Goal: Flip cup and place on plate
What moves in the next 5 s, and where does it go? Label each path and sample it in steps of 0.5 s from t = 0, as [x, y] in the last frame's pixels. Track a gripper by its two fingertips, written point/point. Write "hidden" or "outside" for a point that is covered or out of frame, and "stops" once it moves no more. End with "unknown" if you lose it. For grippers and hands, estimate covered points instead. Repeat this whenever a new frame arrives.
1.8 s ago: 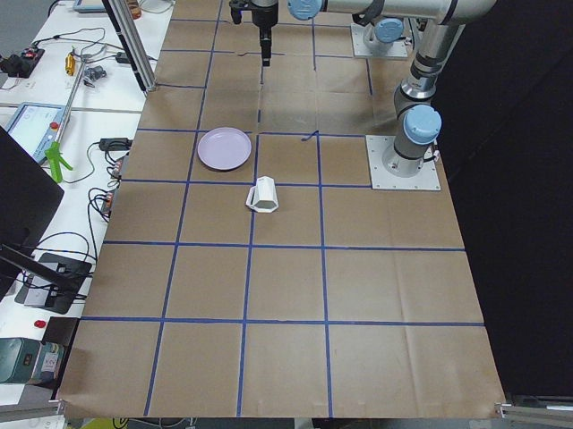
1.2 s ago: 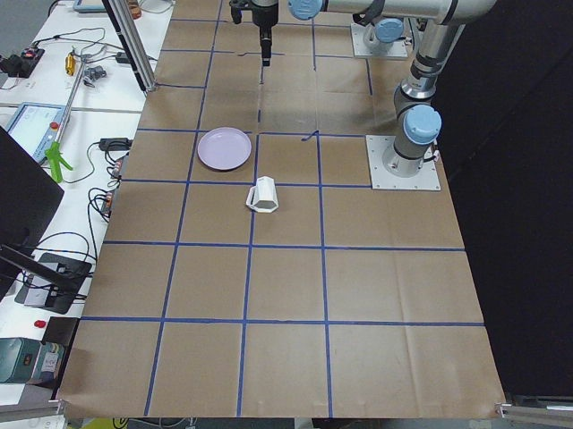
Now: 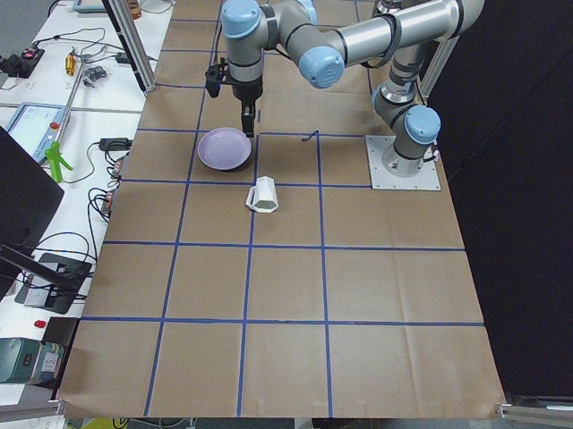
white faceted cup: [263, 195] [263, 195] [263, 195] [263, 195] [263, 195] [263, 195] [263, 195] [260, 194] [259, 192] [258, 189] [261, 164]
robot's left gripper: [251, 137]/[253, 114] [263, 185]/[267, 158] [254, 200]/[257, 171] [248, 219]/[250, 191] [252, 216]/[254, 194] [259, 207]/[260, 189] [261, 203]/[261, 187] [252, 199]/[252, 187] [252, 194]/[252, 188] [252, 191]/[252, 190] [250, 175]/[250, 174]

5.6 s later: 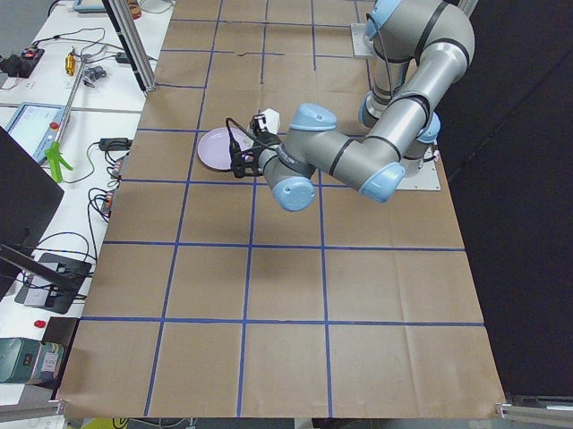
white faceted cup: [266, 123] [251, 115] [235, 107] [227, 113] [224, 131] [222, 141] stops
robot's left gripper: [254, 127]/[254, 126] [244, 109]/[244, 108] [224, 95]/[224, 94] [219, 97]/[219, 96] [217, 122]/[217, 121] [218, 128]/[218, 127] [220, 128]/[220, 127] [228, 125]/[227, 110] [252, 100]/[251, 83] [274, 77]/[273, 59] [276, 69]/[275, 51]

